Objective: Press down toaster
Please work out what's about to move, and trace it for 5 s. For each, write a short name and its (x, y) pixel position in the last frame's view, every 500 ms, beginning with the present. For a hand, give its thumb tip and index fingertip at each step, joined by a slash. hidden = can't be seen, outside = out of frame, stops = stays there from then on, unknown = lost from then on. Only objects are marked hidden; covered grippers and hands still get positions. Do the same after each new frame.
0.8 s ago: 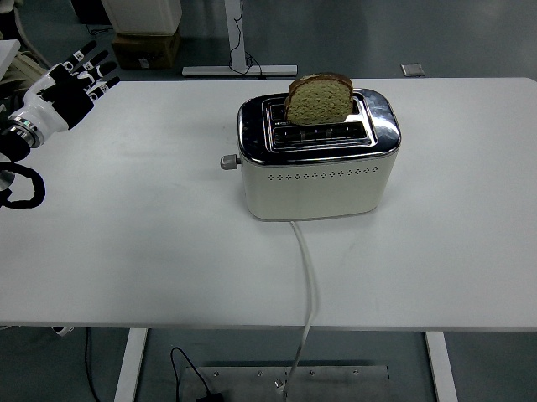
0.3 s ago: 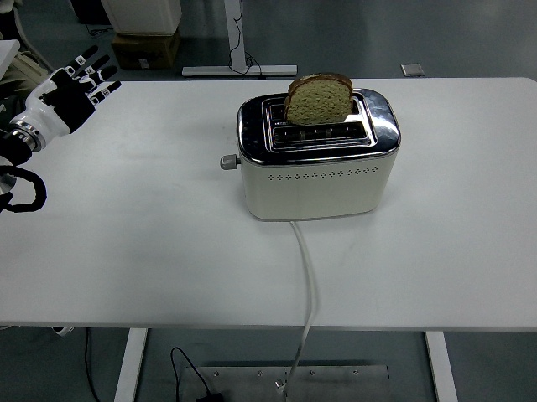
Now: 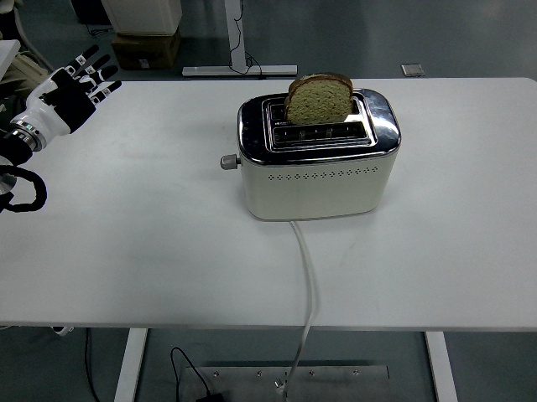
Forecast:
black and white robot hand: (91, 85)/(97, 46) (89, 83)/(95, 43) (95, 74)/(105, 32) (93, 32)/(116, 6) (146, 115)/(172, 57) (179, 187)/(211, 119) (186, 209)/(223, 145) (183, 214)/(221, 150) (180, 215)/(217, 153) (182, 214)/(218, 154) (185, 217)/(223, 157)

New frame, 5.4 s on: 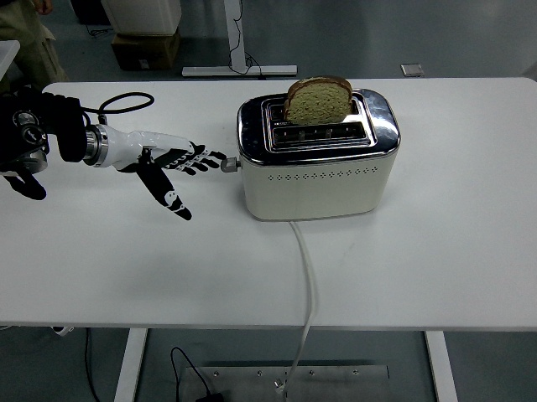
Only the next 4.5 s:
gray toaster lever: (230, 165) (233, 173) (236, 180) (237, 187) (237, 163) stops
slice of bread: (318, 109) (319, 118) (321, 125) (321, 130) (331, 108) (328, 106) stops
black and white robot hand: (190, 219)/(226, 157) (197, 227)/(233, 167) (202, 235)/(237, 176) (205, 243)/(237, 184) (191, 245)/(222, 188) (182, 203)/(216, 143) outside outside outside (55, 15)/(60, 0)

